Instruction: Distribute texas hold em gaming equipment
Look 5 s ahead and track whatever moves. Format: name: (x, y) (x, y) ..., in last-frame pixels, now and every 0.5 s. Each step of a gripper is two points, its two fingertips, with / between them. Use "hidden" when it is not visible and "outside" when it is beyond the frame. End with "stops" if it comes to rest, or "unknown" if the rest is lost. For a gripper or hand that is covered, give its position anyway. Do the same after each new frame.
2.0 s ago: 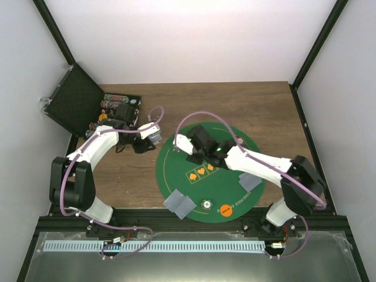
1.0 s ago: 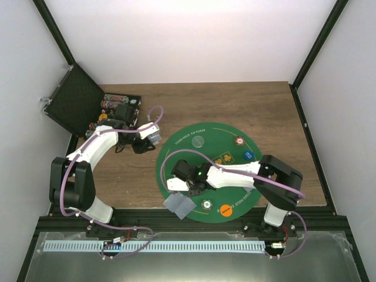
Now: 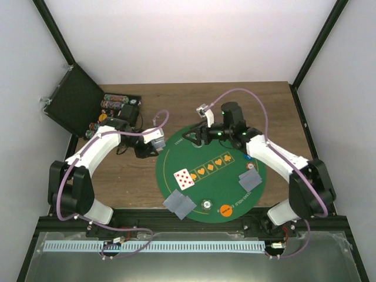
robot's right gripper: (182, 136)/(189, 130) (167, 141)/(172, 137) (160, 140)/(165, 138) (165, 138)/(168, 136) (161, 142)/(166, 139) (164, 140)/(167, 139) (164, 141)/(169, 139) (160, 142)/(165, 139) (165, 140)/(168, 139) (168, 141)/(172, 139) (165, 139)/(170, 136)

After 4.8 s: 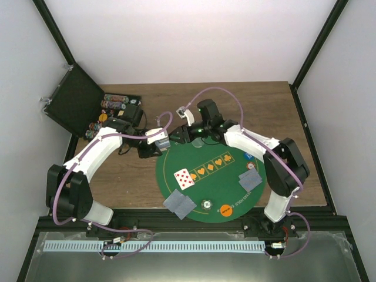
robot's right gripper: (167, 138)/(172, 135) (161, 141)/(167, 137) (165, 140)/(168, 138) (168, 139)/(172, 136) (171, 137)/(176, 131) (166, 140)/(171, 136) (158, 143)/(160, 141) stops

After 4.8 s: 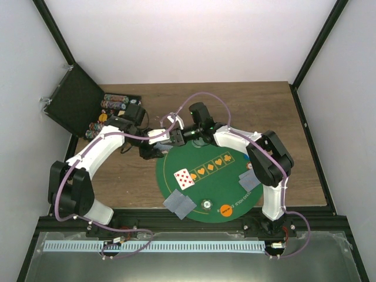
robot's right gripper: (160, 143)/(161, 143) (160, 144)/(162, 143) (165, 141)/(168, 140) (166, 139)/(169, 138) (166, 134)/(167, 134) (167, 135)/(171, 133) (164, 137)/(168, 135) (170, 136)/(173, 134) (165, 135)/(169, 132) (169, 135)/(171, 133) (171, 134)/(173, 134)

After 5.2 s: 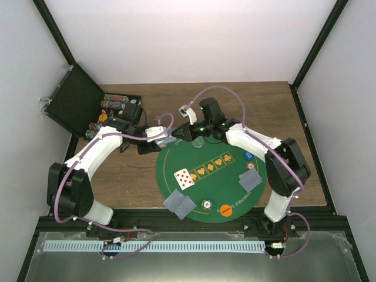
deck of blue-backed cards: (162, 139) (162, 139) (154, 138) (152, 141) (152, 141) (152, 141) (152, 141) (152, 141) (155, 142) (157, 143) (159, 144)
five of diamonds card: (167, 137) (169, 136) (184, 127) hidden hidden hidden hidden (193, 174) stops
two of diamonds card: hidden hidden (153, 137) (152, 140) (152, 140) (152, 140) (152, 140) (152, 140) (155, 141) (157, 142) (159, 143)
robot's left gripper: (159, 142)/(160, 150) (158, 143)/(160, 150) (151, 143)/(154, 150) (149, 147)/(151, 154) (149, 147)/(152, 153) (149, 147)/(151, 153) (149, 147)/(151, 154) (149, 147)/(151, 153) (149, 146)/(151, 152) (155, 152)/(157, 159) (158, 151)/(159, 158)
robot's right gripper: (173, 134)/(173, 134) (175, 133)/(175, 133) (192, 126)/(192, 126) (199, 148)/(199, 148) (200, 171)/(200, 171) (202, 179)/(202, 179) (200, 180)/(200, 180) (200, 182)/(199, 179) (189, 158)/(198, 137) (179, 134)/(185, 128) (164, 138)/(169, 132)

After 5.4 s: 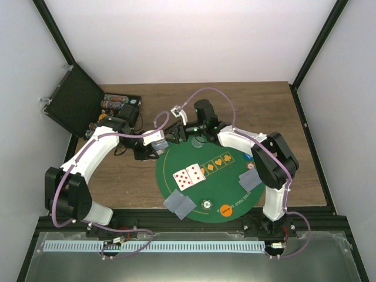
two of diamonds card: (159, 142) (159, 142) (160, 142) (160, 141) (161, 140) (165, 140) (170, 137) (195, 132) (204, 153) (207, 166) (208, 168)
robot's right gripper: (160, 138)/(164, 132) (161, 144)/(163, 137) (157, 143)/(161, 137) (160, 140)/(164, 135) (163, 139)/(166, 136) (166, 138)/(167, 137) (172, 135)/(172, 135) (196, 127)/(196, 127) (208, 160)/(208, 160) (209, 169)/(209, 169) (210, 172)/(210, 172)

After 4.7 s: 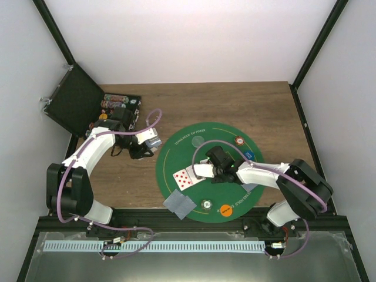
deck of blue-backed cards: (153, 141) (153, 141) (153, 141) (153, 141) (156, 143) (163, 147) stops
robot's left gripper: (150, 149)/(152, 155) (150, 149)/(152, 155) (150, 149)/(152, 155) (150, 149)/(152, 155) (155, 152)/(157, 159) (160, 155)/(162, 162) (161, 156)/(163, 162) (161, 155)/(163, 161) (161, 153)/(163, 160) stops
robot's right gripper: (209, 170)/(209, 170) (210, 172)/(210, 172) (209, 171)/(208, 169) (211, 174)/(210, 166) (199, 129)/(209, 115) (176, 142)/(180, 134) (164, 144)/(168, 137) (163, 142)/(168, 135) (166, 141)/(172, 133) (164, 144)/(168, 137) (166, 140)/(169, 136)

